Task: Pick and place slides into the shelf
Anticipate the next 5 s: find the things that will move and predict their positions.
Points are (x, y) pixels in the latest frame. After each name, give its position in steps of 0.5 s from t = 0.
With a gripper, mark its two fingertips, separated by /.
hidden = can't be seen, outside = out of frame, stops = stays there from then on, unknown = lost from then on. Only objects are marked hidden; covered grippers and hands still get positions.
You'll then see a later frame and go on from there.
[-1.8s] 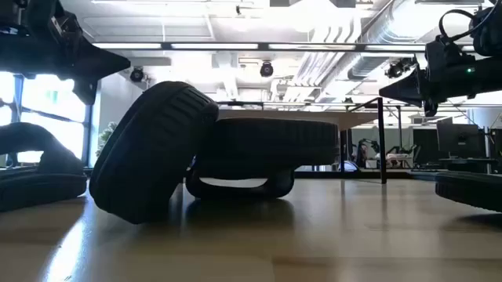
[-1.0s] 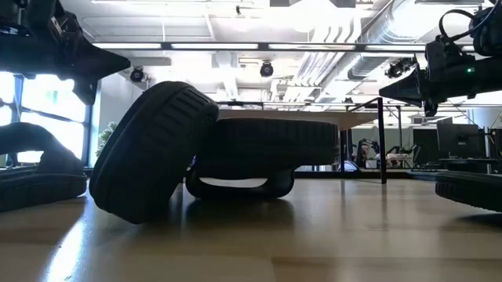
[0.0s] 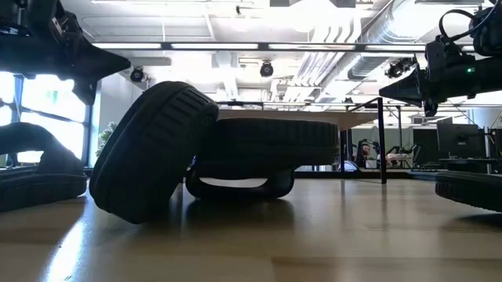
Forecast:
robot's left gripper: (128, 56)/(128, 56) (123, 16)/(123, 16) outside outside outside outside outside outside outside outside (117, 0)/(117, 0)
robot's right gripper: (379, 93)/(380, 93) (380, 94)/(380, 94) (417, 12)/(417, 12) outside outside outside outside outside outside outside outside

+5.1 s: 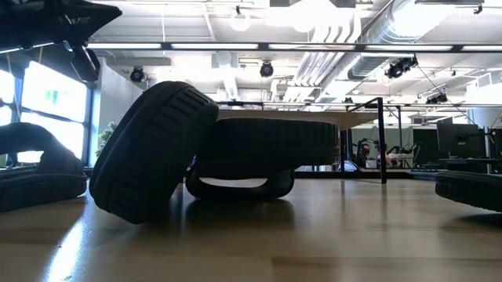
black slide sandal: hidden hidden hidden hidden hidden (450, 61) (436, 82) (411, 116) (387, 151) (373, 166) (372, 170)
robot's left gripper: (117, 2)/(117, 1) (117, 2)/(117, 2) (117, 2)/(117, 2) (117, 2)/(117, 2) (118, 2)/(118, 2) (118, 3)/(118, 3) (118, 3)/(118, 3) (119, 7)/(119, 7) (119, 10)/(119, 10) stops
robot's right gripper: outside outside outside outside outside outside (423, 53)/(423, 53) (349, 88)/(349, 88) (369, 144)/(369, 144) (360, 158)/(360, 158) (356, 163)/(356, 163)

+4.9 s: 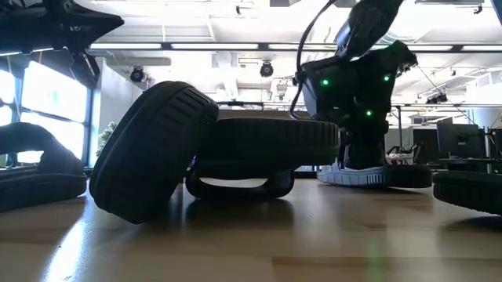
robot's right gripper: (357, 162)/(357, 162) (356, 166)/(357, 161) (363, 160)/(364, 151) (363, 122)/(364, 112) (407, 11)/(404, 19) outside outside outside outside outside outside

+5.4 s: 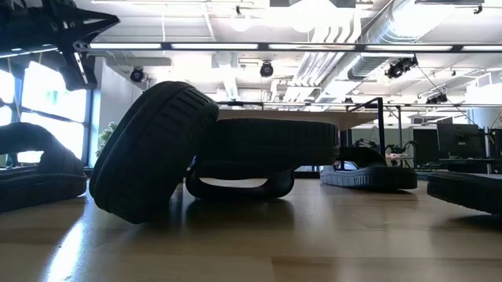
black slide sandal: (470, 192) (467, 182) (450, 92) (372, 32) (355, 73) (339, 115) (326, 142) (319, 154) (321, 167) (326, 172) (322, 173)
black slide sandal: (151, 152) (151, 152) (151, 152) (150, 152) (144, 151) (137, 150) (128, 150) (120, 150) stops
robot's left gripper: (115, 9)/(115, 9) (115, 10)/(115, 10) (115, 12)/(115, 12) (114, 11)/(114, 11) (109, 21)/(109, 21) stops
robot's right gripper: outside outside outside (317, 22)/(317, 22) (272, 109)/(272, 109) (270, 147)/(270, 147) (274, 142)/(274, 142) (269, 159)/(269, 159) (278, 170)/(278, 170) (277, 167)/(284, 170) (279, 148)/(293, 152)

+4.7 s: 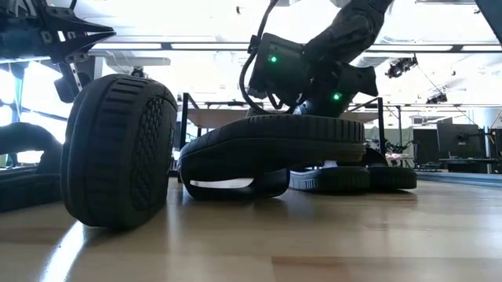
black slide sandal: (369, 172) (369, 172) (369, 172) (369, 172) (369, 172) (366, 172) (361, 171) (354, 171) (348, 171) stops
black slide sandal: (327, 172) (319, 173) (310, 173) stops
robot's right gripper: (275, 166)/(287, 170) (283, 140)/(297, 144) (305, 103)/(320, 107) (403, 59)/(408, 64) (442, 158)/(442, 158) (405, 197)/(405, 197) (382, 190)/(382, 190) (370, 185)/(370, 185) (367, 185)/(367, 185) (370, 185)/(370, 185) (368, 157)/(368, 157)

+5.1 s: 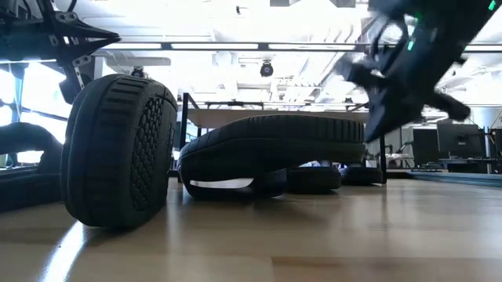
black slide sandal: (307, 173) (307, 173) (306, 173) (301, 172) (299, 172) stops
robot's right gripper: (363, 143)/(363, 143) (321, 96)/(321, 96) (303, 167)/(303, 167) (301, 169)/(301, 169) (299, 169)/(299, 169) (305, 169)/(305, 169) (306, 169)/(306, 169) (306, 169)/(306, 169) (311, 145)/(311, 145) (377, 157)/(377, 157) (365, 166)/(365, 166)

